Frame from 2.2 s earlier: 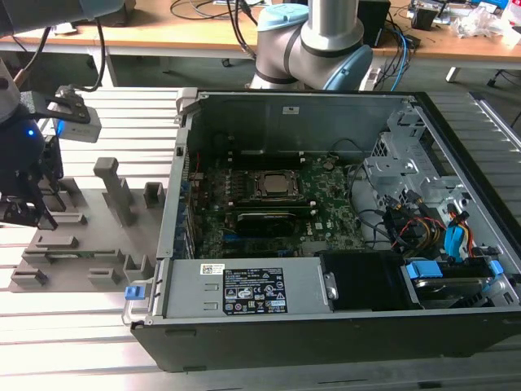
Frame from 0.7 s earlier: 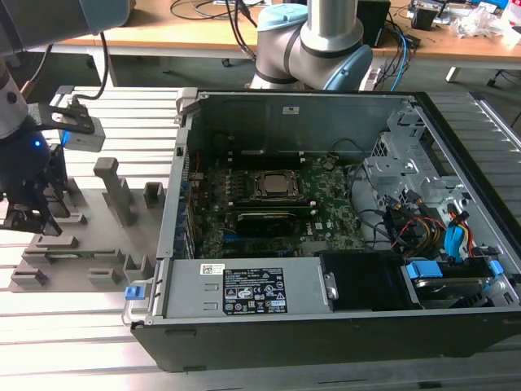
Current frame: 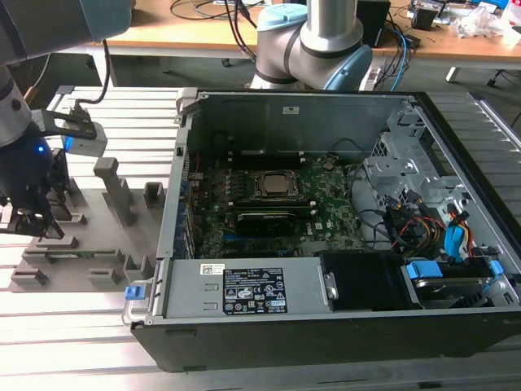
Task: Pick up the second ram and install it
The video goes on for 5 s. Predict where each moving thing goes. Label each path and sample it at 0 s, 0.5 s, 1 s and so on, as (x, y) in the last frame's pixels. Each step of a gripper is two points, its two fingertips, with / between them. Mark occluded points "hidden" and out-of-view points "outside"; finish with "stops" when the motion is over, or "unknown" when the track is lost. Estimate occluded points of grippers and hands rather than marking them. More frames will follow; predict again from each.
gripper: (69, 230)/(63, 246) (71, 232)/(65, 248) (73, 235)/(67, 251) (74, 237)/(68, 253) (75, 240)/(69, 255) (76, 244)/(70, 259) (78, 249)/(72, 264) (80, 253)/(75, 268) (81, 255)/(76, 270) (81, 257)/(77, 272) (85, 257)/(80, 272)

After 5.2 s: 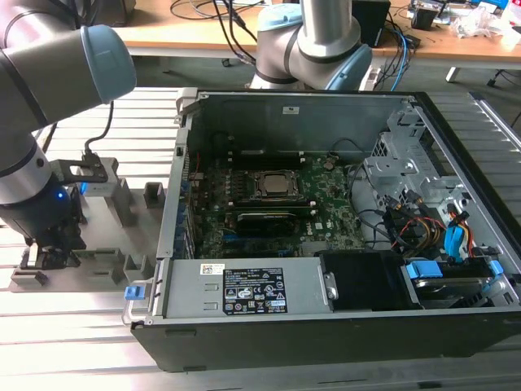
gripper: (84, 257)/(80, 272) (82, 255)/(78, 270) (81, 255)/(77, 270) (81, 255)/(77, 270) (80, 261)/(79, 264) stops

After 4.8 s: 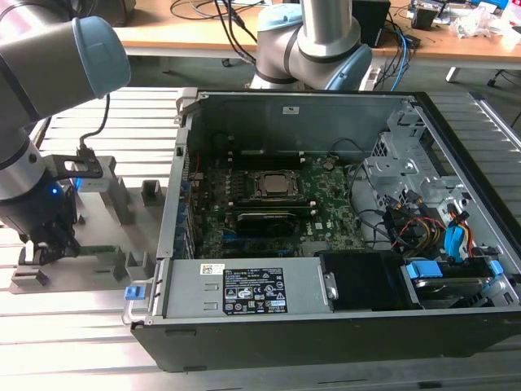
green RAM stick: (68, 251) (67, 249) (66, 247) (65, 245) (64, 244) (61, 240) (59, 237) (57, 234) (55, 232) (53, 229) (50, 227)
gripper: (78, 259)/(77, 261) (76, 257)/(76, 260) (75, 255)/(74, 257) (74, 253)/(73, 256) (72, 251)/(71, 254) (70, 249)/(69, 251) (68, 246)/(67, 249) (66, 244)/(66, 246) (63, 240)/(63, 242) (62, 238)/(61, 241) (61, 236)/(60, 239)

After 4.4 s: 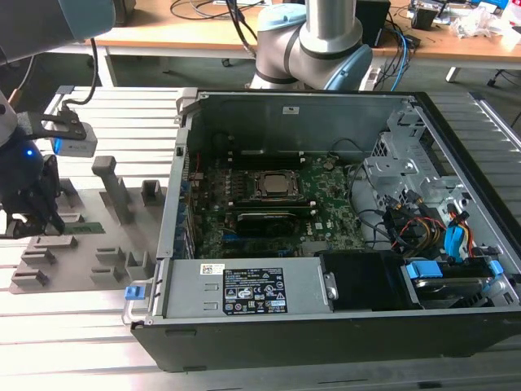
green RAM stick: (53, 230) (51, 227) (49, 225) (47, 222) (45, 220) (45, 218) (42, 215) (40, 213) (37, 209) (34, 205) (31, 202)
gripper: (62, 239)/(62, 241) (61, 237)/(60, 239) (60, 235)/(59, 237) (58, 232)/(57, 235) (56, 230)/(55, 233) (55, 229)/(54, 231) (53, 226)/(52, 229) (51, 224)/(51, 226) (49, 221)/(48, 223) (47, 218)/(46, 220) (45, 214)/(43, 217)

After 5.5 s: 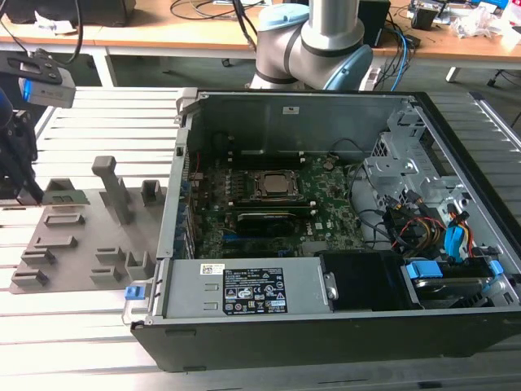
green RAM stick: (29, 199) (26, 194) (23, 190) (20, 185) (17, 181) (14, 175) (10, 170) (7, 165) (2, 159) (1, 154) (0, 149)
gripper: (42, 211)/(41, 214) (40, 208)/(39, 210) (37, 203)/(36, 206) (34, 199)/(33, 202) (32, 195)/(31, 198) (30, 192)/(29, 195) (28, 189)/(27, 192) (25, 185)/(24, 188) (20, 177)/(19, 180) (16, 172)/(15, 175) (14, 168)/(12, 171)

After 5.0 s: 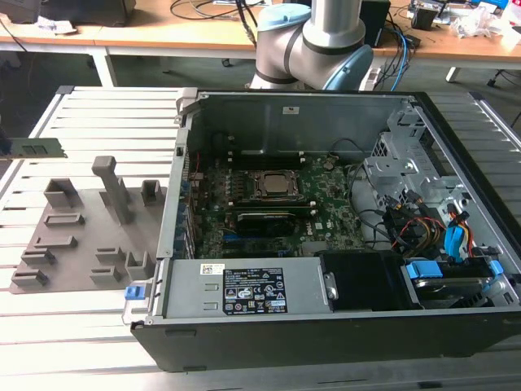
green RAM stick: (0, 149) (15, 149) (26, 149) (44, 149) (62, 149) (80, 148) (97, 148) (117, 148) (129, 148) (136, 148) (141, 148)
gripper: (14, 168)/(12, 171) (28, 168)/(27, 171) (46, 167)/(45, 170) (63, 167)/(62, 170) (74, 167)/(73, 169) (92, 166)/(91, 169) (108, 166)/(107, 169) (130, 165)/(129, 168) (137, 165)/(137, 168) (146, 165)/(145, 168) (154, 165)/(153, 168)

